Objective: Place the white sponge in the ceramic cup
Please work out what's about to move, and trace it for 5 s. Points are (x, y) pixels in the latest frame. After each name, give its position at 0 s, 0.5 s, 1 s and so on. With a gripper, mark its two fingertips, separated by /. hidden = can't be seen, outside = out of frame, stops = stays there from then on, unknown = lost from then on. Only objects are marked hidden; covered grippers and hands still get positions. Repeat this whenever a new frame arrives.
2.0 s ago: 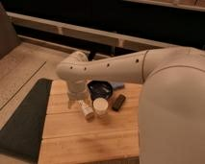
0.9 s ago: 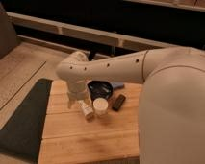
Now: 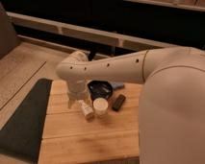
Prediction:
robot's right gripper: (72, 109)/(92, 106) (83, 92)/(102, 89) (89, 82)/(108, 81) (97, 78)/(114, 76) (110, 72)/(126, 72) (113, 72)/(129, 72) (128, 69)/(144, 70) (124, 73)/(139, 76) (123, 74)/(137, 77) (120, 79)/(134, 83) (115, 82)/(129, 85)

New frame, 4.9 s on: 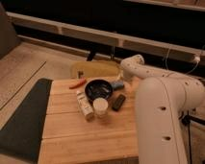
blue-grey sponge: (117, 85) (117, 85) (116, 84) (118, 80) (119, 77) (119, 74) (117, 78) (114, 84) (112, 86) (107, 83) (105, 89)
robot's right gripper: (116, 83)/(130, 86) (115, 83)/(128, 85) (118, 83)/(124, 84) (122, 79)/(123, 79) (124, 69)/(125, 69) (123, 70)/(124, 70) (122, 74)/(123, 74) (118, 80)/(119, 79) (115, 79)/(117, 79) (110, 75)/(111, 75) (109, 83)/(110, 83)

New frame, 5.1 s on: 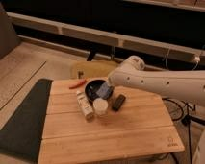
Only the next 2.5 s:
blue-grey sponge: (105, 90) (101, 98) (103, 99) (104, 98) (102, 99) (102, 100)
robot's right gripper: (108, 84)/(109, 84) (103, 91)/(104, 90) (106, 90)/(107, 90) (105, 91)/(106, 90) (101, 94)/(108, 90) (96, 96)/(113, 87)

